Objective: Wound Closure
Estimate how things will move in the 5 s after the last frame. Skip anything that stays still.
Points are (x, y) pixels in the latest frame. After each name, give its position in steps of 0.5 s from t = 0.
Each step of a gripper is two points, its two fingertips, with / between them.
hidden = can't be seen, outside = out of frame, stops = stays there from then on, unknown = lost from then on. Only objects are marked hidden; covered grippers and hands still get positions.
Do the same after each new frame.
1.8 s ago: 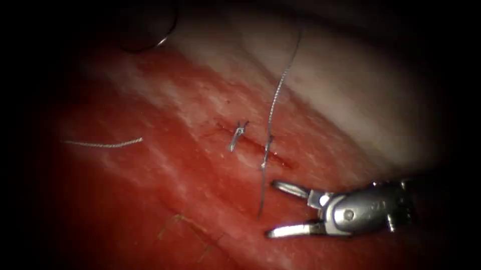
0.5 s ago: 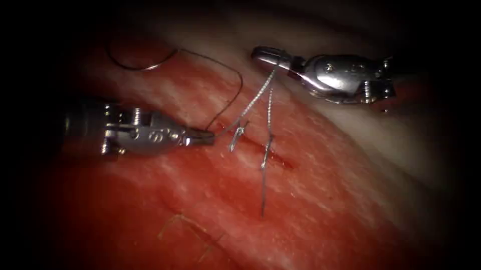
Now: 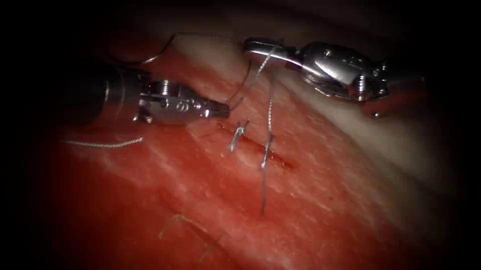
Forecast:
curved suture needle: (143, 52) (149, 45) (151, 43) (152, 42) (153, 42) (152, 43) (151, 44) (148, 48) (140, 55) (136, 63) (133, 66)
long braided suture thread: (250, 97) (247, 91) (247, 93) (248, 98) (248, 102) (247, 103) (246, 103) (241, 108) (231, 118) (219, 133) (203, 144)
short suture scrap: (104, 144) (104, 144) (104, 144) (104, 144) (104, 144) (104, 144) (104, 144) (103, 144) (103, 147) (104, 155) hidden
left gripper: (229, 108)/(228, 115) (242, 99)/(241, 104) (243, 96)/(241, 101) (240, 94)/(238, 99) (237, 93)/(236, 98) (236, 95)/(234, 100) (233, 96)/(232, 102) (224, 101)/(223, 106) (200, 116)/(200, 122) (174, 146)/(173, 152) (151, 161)/(150, 167)
right gripper: (245, 43)/(244, 49) (239, 65)/(239, 73) (240, 98)/(247, 113) (242, 134)/(258, 157) (247, 163)/(270, 194) (253, 169)/(275, 200) (246, 180)/(268, 209) (244, 188)/(258, 208) (253, 186)/(256, 193) (266, 179)/(271, 186) (275, 182)/(279, 188)

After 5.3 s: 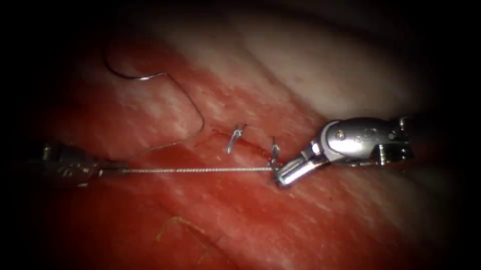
curved suture needle: (132, 69) (122, 71) (114, 73) (110, 72) (104, 67) (106, 74) (103, 97) (107, 102) (113, 103) (122, 98) (144, 75)
long braided suture thread: (189, 150) (166, 157) (148, 167) (144, 174) (146, 180) (150, 189) (158, 195) (168, 194) (179, 190) (199, 174) (252, 106)
left gripper: (129, 167)/(128, 173) (91, 179)/(91, 185) (67, 201)/(67, 207) (62, 224)/(64, 229) (57, 234)/(58, 239) (62, 256)/(64, 261) outside outside outside (106, 172)/(106, 182) (187, 57)/(186, 70)
right gripper: (277, 179)/(281, 186) (275, 171)/(279, 178) (275, 166)/(280, 173) (281, 157)/(284, 164) (287, 132)/(289, 139) (290, 124)/(291, 131) (290, 119)/(291, 126) (291, 108)/(294, 122) (294, 95)/(299, 118) (308, 84)/(314, 114) (370, 77)/(371, 107)

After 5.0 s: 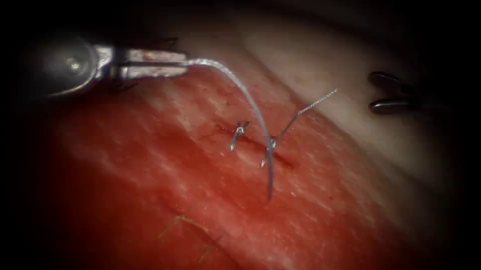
curved suture needle: (144, 75) (141, 81) (153, 81) (149, 79) (149, 84) (149, 89) (147, 88) (147, 88) (144, 84) (132, 71) (127, 53)
long braided suture thread: (252, 106) (286, 105) (299, 114) (302, 116) (290, 124) (278, 133) (275, 133) (268, 130) (266, 127) (263, 113) (263, 98)
left gripper: (187, 57)/(186, 70) (247, 34)/(247, 46) (272, 33)/(271, 42) (274, 50)/(273, 58) (264, 106)/(264, 113) (258, 154)/(258, 161) (250, 153)/(250, 160) (249, 155)/(249, 162) (240, 138)/(240, 144) (236, 79)/(235, 85) outside
right gripper: (370, 77)/(371, 107) (316, 93)/(316, 127) (283, 109)/(274, 143) (277, 110)/(271, 148) (282, 94)/(272, 119) (286, 86)/(273, 97) (295, 129)/(292, 133) (292, 117)/(289, 121) (287, 117)/(285, 121) (285, 132)/(283, 136) (273, 153)/(271, 159)

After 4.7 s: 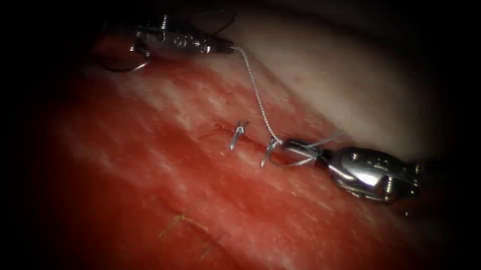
curved suture needle: (124, 64) (129, 45) (126, 43) (134, 40) (139, 38) (140, 38) (140, 38) (138, 39) (129, 42) (122, 44) (136, 49)
long braided suture thread: (262, 105) (265, 94) (263, 101) (264, 101) (263, 103) (263, 103) (262, 105) (263, 106) (271, 108) (269, 112) (267, 111)
right gripper: (284, 143)/(283, 147) (265, 160)/(263, 167) (256, 187)/(255, 194) (256, 185)/(255, 192) (256, 191)/(255, 198) (256, 196)/(255, 203) (253, 201)/(253, 208) (261, 197)/(260, 213) (300, 151)/(298, 199) (295, 106)/(291, 138) (266, 100)/(258, 131)

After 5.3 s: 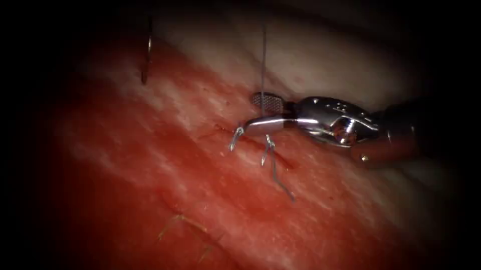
curved suture needle: (148, 50) (167, 52) (170, 51) (174, 58) (171, 59) (168, 59) (167, 60) (172, 60) (202, 63) (210, 99) (210, 107)
long braided suture thread: (267, 111) (265, 106) (264, 109) (267, 113) (265, 112) (263, 111) (263, 112) (337, 62) (381, 58) (333, 105) (323, 130)
left gripper: outside outside outside outside outside outside outside outside outside (282, 0)/(286, 55) (179, 37)/(179, 112)
right gripper: (252, 98)/(241, 129) (232, 99)/(225, 128) (228, 113)/(222, 143) (232, 120)/(232, 126) (229, 115)/(228, 131) (226, 111)/(225, 137) (224, 111)/(221, 139) (242, 102)/(239, 136) (324, 138)/(324, 176) (353, 166)/(354, 208) (365, 192)/(369, 239)

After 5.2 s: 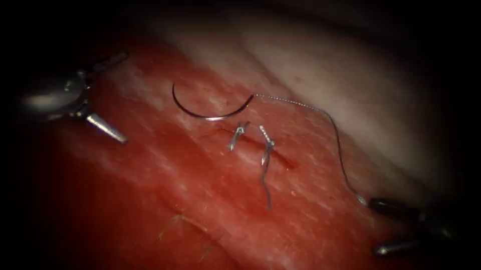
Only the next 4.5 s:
left gripper: (128, 55)/(125, 141) (233, 148)/(226, 213) (266, 182)/(263, 212) (283, 194)/(282, 203) (278, 179)/(277, 188) (282, 181)/(281, 190) (285, 181)/(283, 191) (285, 184)/(284, 193) (269, 181)/(267, 190) (162, 143)/(161, 152)
right gripper: (370, 203)/(376, 251) (368, 184)/(371, 235) (342, 163)/(340, 212) (307, 145)/(304, 191) (261, 132)/(263, 176) (239, 129)/(241, 171) (230, 128)/(233, 170) (224, 142)/(225, 157) (232, 143)/(237, 172) (290, 145)/(287, 188)

